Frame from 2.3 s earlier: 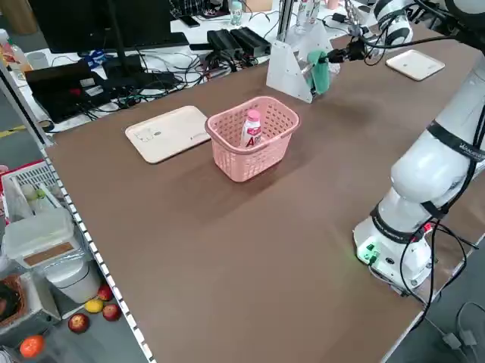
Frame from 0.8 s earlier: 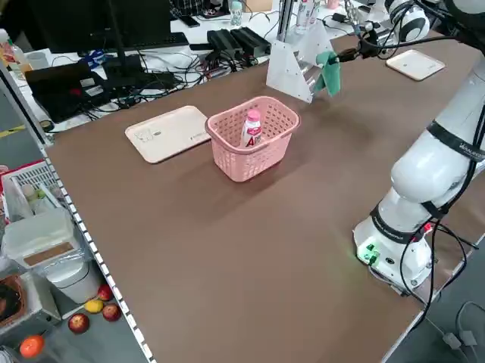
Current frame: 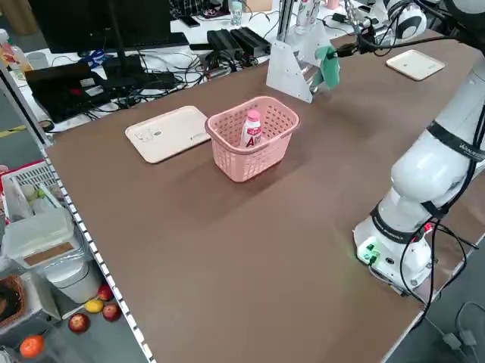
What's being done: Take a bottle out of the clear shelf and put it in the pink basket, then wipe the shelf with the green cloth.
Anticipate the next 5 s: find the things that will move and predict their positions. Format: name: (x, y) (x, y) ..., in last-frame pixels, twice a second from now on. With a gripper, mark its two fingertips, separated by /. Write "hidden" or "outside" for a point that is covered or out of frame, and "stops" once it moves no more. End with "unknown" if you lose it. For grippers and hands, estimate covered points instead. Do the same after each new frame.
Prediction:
green cloth: (327, 67) (327, 68) (327, 70) (327, 71) (325, 72) (325, 72) (326, 64) (334, 53) (347, 40) (360, 27) (378, 21)
robot's right gripper: (328, 58)/(328, 58) (325, 62)/(325, 62) (323, 57)/(323, 58) (327, 62)/(327, 63) (330, 62)/(330, 63) (325, 64)/(325, 64) (324, 58)/(324, 58) (335, 39)/(335, 39) (354, 15)/(354, 15) (362, 12)/(362, 12) (365, 7)/(365, 8)

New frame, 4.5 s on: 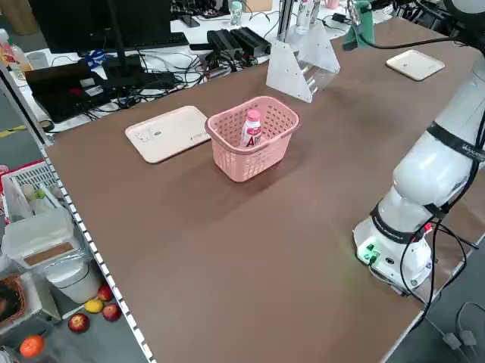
green cloth: (360, 27) (378, 21) (397, 16) (411, 14) (420, 17) (428, 21) (432, 33) (435, 46) (437, 57) (435, 58) (432, 58)
robot's left gripper: outside outside outside outside/(261, 0) outside stops
robot's right gripper: (362, 12)/(362, 12) (365, 7)/(365, 8) outside outside (428, 0)/outside (429, 11)/(429, 10) (436, 21)/(436, 21) (439, 36)/(440, 36) (439, 46)/(440, 46) (435, 50)/(437, 49) (434, 48)/(439, 46)

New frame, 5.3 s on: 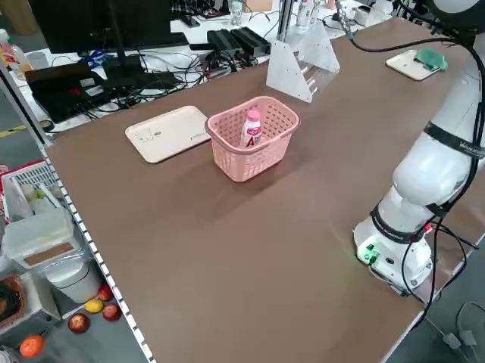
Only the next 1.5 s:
robot's right gripper: (432, 35)/(438, 34) (413, 15)/(413, 15) outside outside

